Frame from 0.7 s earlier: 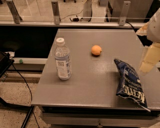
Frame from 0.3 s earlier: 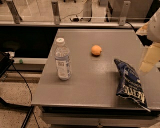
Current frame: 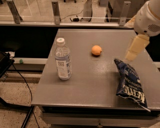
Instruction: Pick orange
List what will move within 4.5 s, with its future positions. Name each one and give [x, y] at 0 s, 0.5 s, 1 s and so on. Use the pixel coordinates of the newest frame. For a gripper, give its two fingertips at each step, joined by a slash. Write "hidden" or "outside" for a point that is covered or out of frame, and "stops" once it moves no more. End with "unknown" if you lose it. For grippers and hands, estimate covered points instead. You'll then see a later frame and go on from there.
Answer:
orange: [96, 50] [96, 50] [96, 50] [96, 50] [96, 50] [96, 50] hidden hidden hidden [99, 46]
robot gripper with yellow fingers: [126, 62]/[124, 26] [107, 54]/[109, 25] [99, 54]/[102, 28] [97, 58]/[100, 33] [95, 62]/[98, 37] [93, 65]/[97, 42] [91, 64]/[96, 44] [90, 61]/[95, 46] [91, 57]/[95, 47] [93, 50]/[96, 43]

